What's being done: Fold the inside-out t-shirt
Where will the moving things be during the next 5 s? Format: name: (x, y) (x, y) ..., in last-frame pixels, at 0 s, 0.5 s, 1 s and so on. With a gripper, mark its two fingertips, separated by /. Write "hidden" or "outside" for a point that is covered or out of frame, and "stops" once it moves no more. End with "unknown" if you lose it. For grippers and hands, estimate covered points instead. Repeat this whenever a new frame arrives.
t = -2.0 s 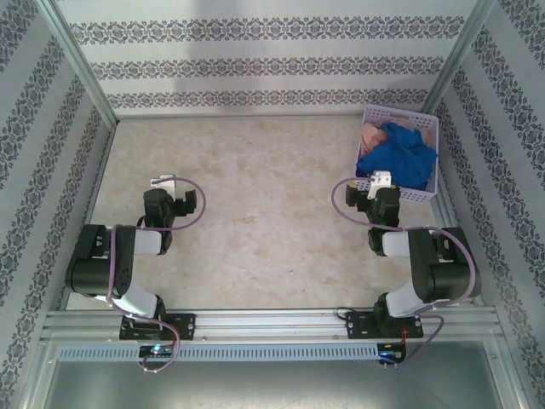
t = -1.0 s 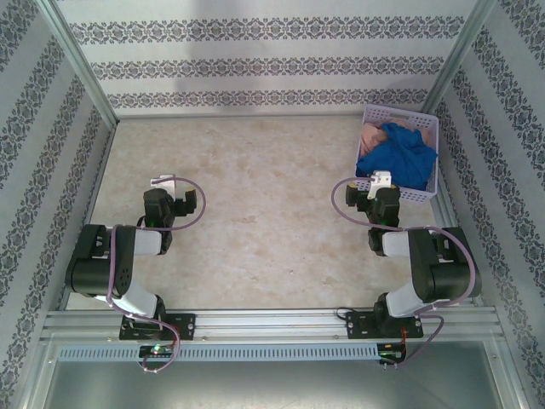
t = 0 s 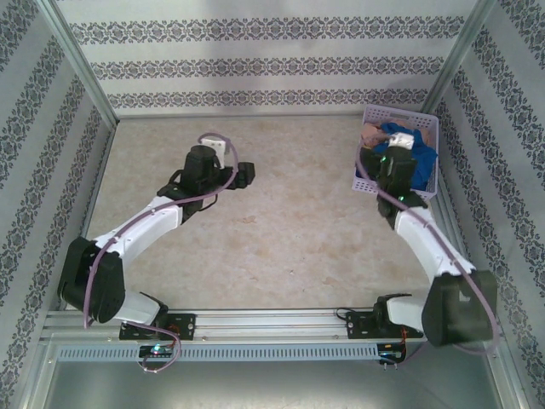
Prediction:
blue t-shirt: (400, 158) (402, 146) (403, 135) (372, 126) (259, 167) (250, 200) (250, 200) (250, 200) (259, 190) (282, 163) (273, 171)
lavender laundry basket: (398, 153) (398, 153) (398, 153) (398, 153) (398, 153) (398, 153) (404, 151) (414, 149) stops
pink garment: (395, 153) (395, 153) (395, 153) (395, 153) (395, 153) (395, 153) (400, 152) (408, 150) stops
robot's left gripper: (222, 165)/(249, 166) (230, 176)/(257, 179) (227, 177)/(255, 180) (214, 177)/(244, 180) (158, 177)/(188, 166) (182, 190)/(210, 182) (196, 189)/(222, 184) (200, 207)/(223, 204) (214, 216)/(222, 214) (212, 165)/(212, 165) (203, 116)/(203, 116)
robot's right gripper: (368, 150)/(400, 159) (389, 157)/(418, 163) (404, 150)/(409, 151) (391, 100)/(396, 100) (261, 154)/(269, 151) (335, 151)/(364, 151) (365, 167)/(386, 164) (337, 165)/(360, 159) (268, 189)/(277, 186) (295, 130)/(296, 130) (326, 106)/(326, 106)

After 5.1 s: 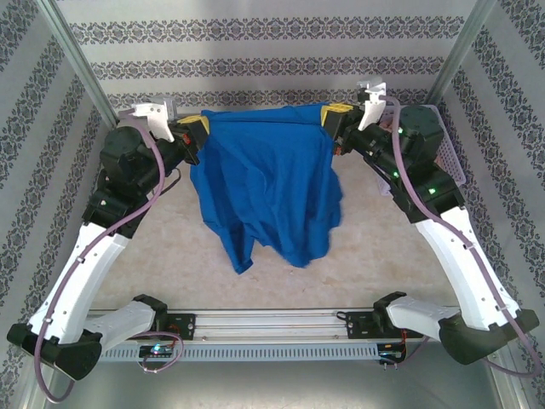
blue t-shirt: (267, 177) (264, 191) (264, 192) (264, 192) (264, 191) (267, 190) (273, 189) (279, 189) (296, 171) (320, 141) (329, 160)
robot's left gripper: (204, 118)/(204, 118) (215, 137)/(231, 136) (263, 220)/(279, 228) (271, 249)/(274, 251) (258, 243)/(258, 243) (239, 203)/(239, 203) (175, 111)/(175, 111) (165, 92)/(166, 92) (154, 27)/(154, 27) (113, 46)/(113, 46) (267, 208)/(282, 215)
robot's right gripper: (325, 108)/(326, 108) (304, 124)/(316, 124) (334, 183)/(350, 186) (334, 186)/(349, 189) (326, 194)/(334, 197) (334, 154)/(335, 154) (345, 86)/(345, 86) (351, 89)/(352, 89) (351, 30)/(352, 30) (370, 38)/(371, 38) (359, 116)/(359, 116)

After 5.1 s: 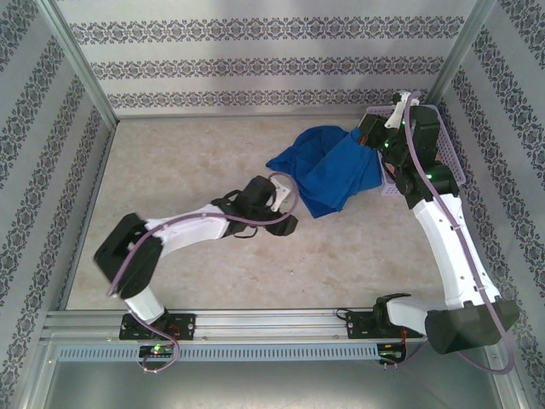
blue t-shirt: (330, 166) (330, 168) (330, 168) (322, 168) (309, 168) (262, 137) (251, 154) (264, 117) (272, 117) (283, 186) (283, 186)
robot's left gripper: (279, 213)/(293, 222) (310, 203)/(323, 216) (315, 204)/(326, 216) (319, 210)/(319, 210) (245, 171)/(245, 172) (164, 61)/(164, 61) (126, 62)/(126, 62) (178, 19)/(179, 19) (193, 114)/(194, 114) (227, 242)/(241, 248) (288, 240)/(298, 256)
robot's right gripper: (365, 119)/(366, 119) (372, 125)/(373, 125) (373, 124)/(373, 125) (373, 129)/(373, 130) (347, 149)/(347, 149) (356, 62)/(357, 62) (375, 75)/(376, 75) (354, 32)/(355, 32) (363, 111)/(363, 111) (356, 202)/(366, 208) (353, 194)/(365, 200)

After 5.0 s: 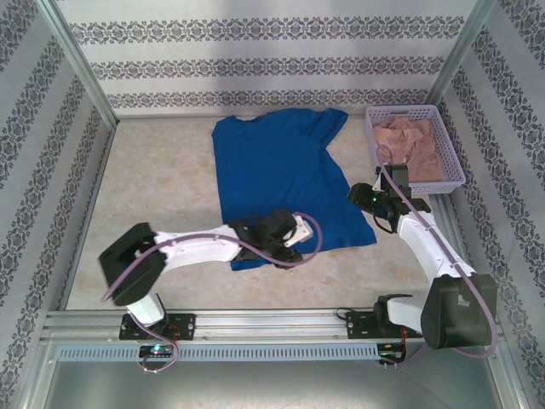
blue t-shirt: (283, 186) (283, 186) (282, 185) (280, 183) (279, 182) (278, 180) (277, 178) (276, 176) (275, 174) (276, 173) (282, 179)
robot's left gripper: (287, 240)/(297, 256) (302, 246)/(305, 254) (302, 242)/(304, 247) (297, 234)/(297, 235) (290, 198)/(290, 198) (281, 179)/(281, 179) (273, 179)/(274, 179) (280, 173)/(280, 173) (271, 168)/(271, 168) (275, 167)/(275, 167) (303, 159)/(303, 159)
robot's right gripper: (353, 194)/(365, 200) (352, 193)/(365, 200) (351, 194)/(363, 200) (346, 196)/(357, 202) (294, 239)/(300, 235) (280, 226)/(283, 224) (286, 203)/(288, 202) (279, 200)/(283, 198) (289, 191)/(296, 189) (278, 185)/(287, 181) (278, 186)/(289, 180)

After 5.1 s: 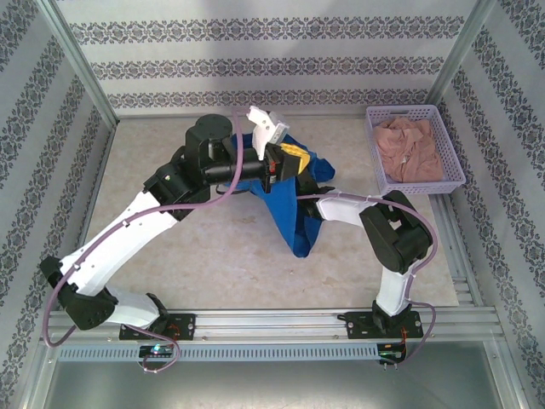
blue t-shirt: (284, 180) (280, 179) (277, 179) (274, 180) (269, 183) (263, 183) (271, 171) (278, 176) (282, 186) (276, 197) (274, 212)
robot's left gripper: (308, 157)/(308, 158) (307, 136)/(307, 136) (291, 125)/(291, 125) (281, 125)/(281, 125) (203, 119)/(203, 119) (218, 152)/(218, 152) (199, 172)/(200, 172) (227, 184)/(247, 184) (257, 174)/(258, 174) (209, 206)/(220, 203) (233, 178)/(256, 180)
robot's right gripper: (277, 188)/(289, 182) (273, 198)/(289, 187) (278, 204)/(293, 194) (282, 201)/(283, 201) (289, 206)/(289, 205) (271, 175)/(272, 175) (294, 133)/(294, 133) (295, 151)/(295, 151) (301, 149)/(301, 148) (313, 161)/(314, 160) (310, 182)/(311, 182)

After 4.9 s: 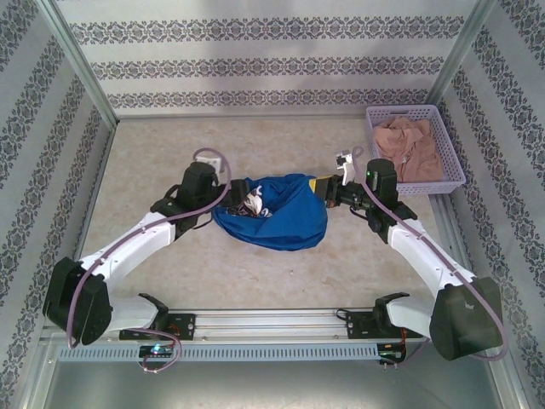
robot's left gripper: (220, 186)/(242, 185) (266, 187)/(274, 189) (210, 140)/(210, 140) (215, 197)/(215, 197) (223, 192)/(223, 191) (223, 188)/(223, 188) (216, 189)/(217, 189) (217, 191)/(234, 193) (239, 195)/(257, 208) (257, 195)/(258, 196) (257, 175)/(257, 175)
robot's right gripper: (311, 182)/(311, 182) (312, 181)/(312, 181) (334, 164)/(335, 164) (325, 205)/(328, 205) (287, 210)/(304, 198) (271, 217)/(276, 211) (299, 185)/(299, 184) (296, 196)/(297, 196) (296, 197)/(296, 196) (296, 196)/(296, 196) (305, 171)/(318, 167)

